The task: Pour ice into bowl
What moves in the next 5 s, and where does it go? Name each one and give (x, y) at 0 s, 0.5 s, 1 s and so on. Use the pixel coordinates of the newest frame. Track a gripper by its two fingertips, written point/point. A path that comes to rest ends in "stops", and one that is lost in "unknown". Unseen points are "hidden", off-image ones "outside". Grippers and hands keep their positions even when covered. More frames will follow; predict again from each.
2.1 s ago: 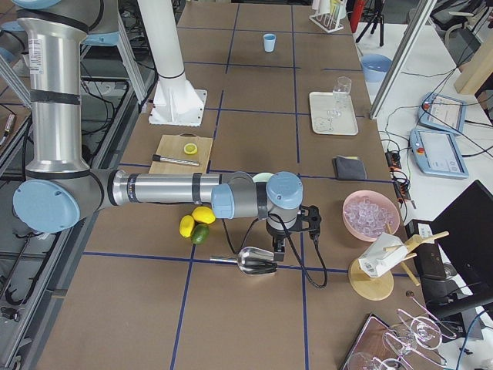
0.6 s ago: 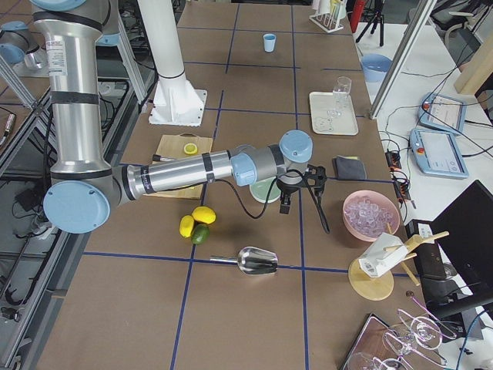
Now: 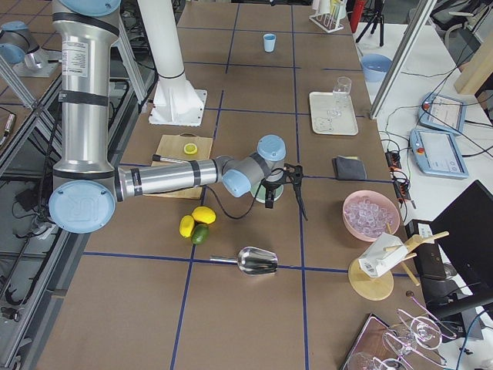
pale green bowl: (266, 188) (266, 188) (266, 188) (266, 182) (271, 160) (273, 133) (269, 107) (266, 87) (269, 79) stops
robot's left gripper: outside/(273, 6) outside/(273, 4) outside/(272, 5) (267, 7)/(267, 14) (259, 17)/(259, 24) (253, 27)/(254, 33) (254, 32)/(255, 39) (256, 37)/(257, 45) (257, 42)/(258, 49) stops
robot's right gripper: (272, 184)/(270, 205) (267, 191)/(263, 210) (265, 195)/(262, 209) (263, 194)/(263, 195) (267, 173)/(266, 174) (274, 140)/(274, 141) (265, 116)/(265, 117) (259, 95)/(259, 96) (265, 87)/(264, 88) stops

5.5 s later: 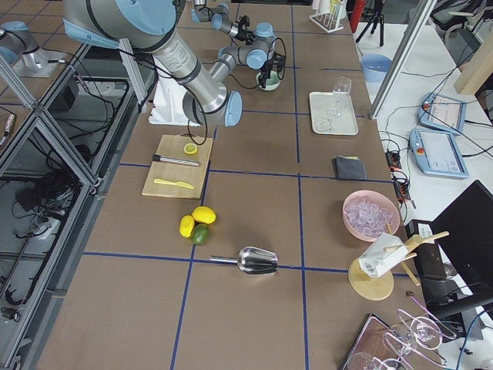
light blue cup: (269, 42) (269, 42) (269, 42) (270, 42) (271, 40) (274, 39) (278, 37) (282, 35) (283, 38) (280, 45) (275, 51)
robot's left gripper: (259, 41)/(260, 48) (263, 41)/(265, 48) (266, 40)/(269, 48) (269, 41)/(272, 49) (272, 40)/(274, 48) (275, 40)/(277, 46) (283, 33)/(283, 40) (287, 32)/(286, 40) (290, 37)/(288, 47) (288, 45)/(285, 56) (282, 47)/(279, 59)
robot's right gripper: (267, 80)/(264, 88) (268, 74)/(262, 86) (267, 73)/(262, 85) (269, 76)/(263, 88) (271, 79)/(265, 91) (274, 86)/(268, 99) (275, 91)/(269, 104) (273, 95)/(268, 109) (272, 101)/(267, 114) stops

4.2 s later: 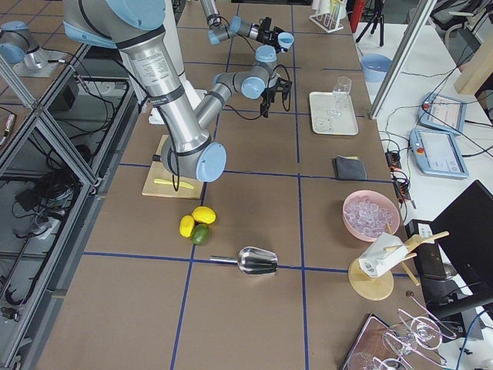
light blue cup: (283, 41) (278, 47) (275, 51) (275, 51) (274, 50) (274, 50) (274, 49) (274, 48) (271, 47) (267, 46) (265, 45)
robot's left gripper: (289, 40)/(287, 50) (286, 46)/(283, 57) (280, 48)/(277, 60) (280, 47)/(277, 59) (280, 45)/(277, 54) (280, 43)/(278, 51) (280, 43)/(278, 51) (280, 42)/(278, 50) (279, 38)/(278, 49) (275, 38)/(274, 50) (272, 42)/(269, 55)

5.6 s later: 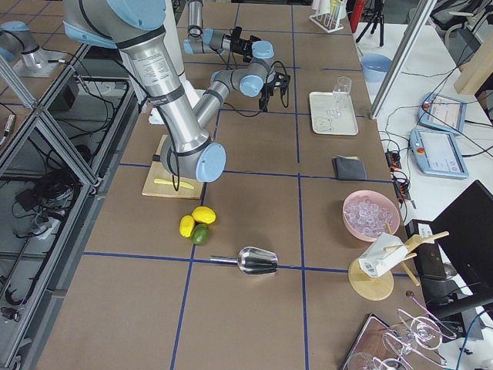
robot's left gripper: (268, 47)/(264, 59) (266, 52)/(263, 60) (266, 52)/(263, 60) (267, 48)/(264, 56) (269, 35)/(267, 44) (271, 27)/(269, 35) (271, 31)/(269, 38) (270, 35)/(269, 41) (272, 38)/(271, 45) (272, 41)/(271, 48) (273, 43)/(272, 49)
robot's right gripper: (270, 96)/(265, 111) (271, 96)/(265, 110) (270, 95)/(265, 110) (270, 95)/(265, 110) (270, 94)/(264, 109) (270, 93)/(264, 108) (268, 91)/(262, 106) (264, 86)/(258, 100) (264, 81)/(258, 94) stops

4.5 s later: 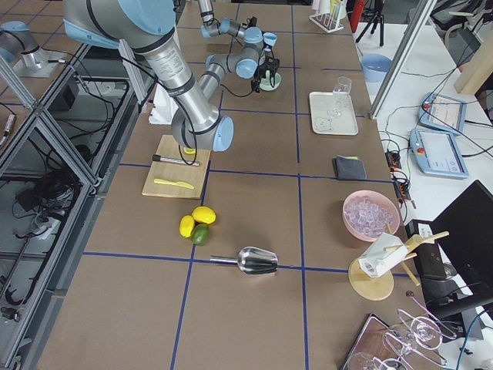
robot's left gripper: (272, 41)/(271, 47) (273, 43)/(272, 49) (273, 41)/(271, 49) (276, 39)/(273, 48) (277, 35)/(274, 44) (278, 32)/(276, 41) (280, 29)/(277, 38) (283, 25)/(279, 34) (287, 18)/(283, 27) (292, 6)/(287, 16) outside/(288, 11)
robot's right gripper: (263, 79)/(258, 92) (263, 77)/(257, 91) (263, 77)/(257, 90) (264, 78)/(258, 91) (267, 81)/(261, 93) (267, 81)/(262, 93) (268, 80)/(263, 92) (268, 84)/(264, 94) (266, 87)/(265, 90) (267, 80)/(267, 81) (270, 76)/(270, 76)

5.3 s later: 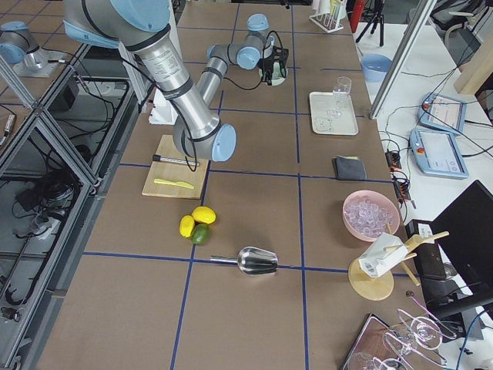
pale green bowl: (274, 74) (275, 99) (275, 124) (271, 153) (268, 181) (265, 194) (263, 202) (263, 202) hidden hidden hidden
robot's left gripper: outside/(286, 9) outside/(283, 3) outside/(280, 4) outside/(280, 2) outside/(280, 1) outside/(280, 0) outside/(280, 0) outside outside stops
robot's right gripper: (270, 87)/(270, 88) (275, 112)/(275, 113) (273, 136)/(273, 137) (268, 167)/(268, 168) (268, 192)/(268, 193) (265, 206)/(265, 207) (262, 207)/(260, 219) (264, 211)/(265, 231) (263, 218)/(266, 242) (260, 231)/(263, 258) (265, 230)/(264, 258)

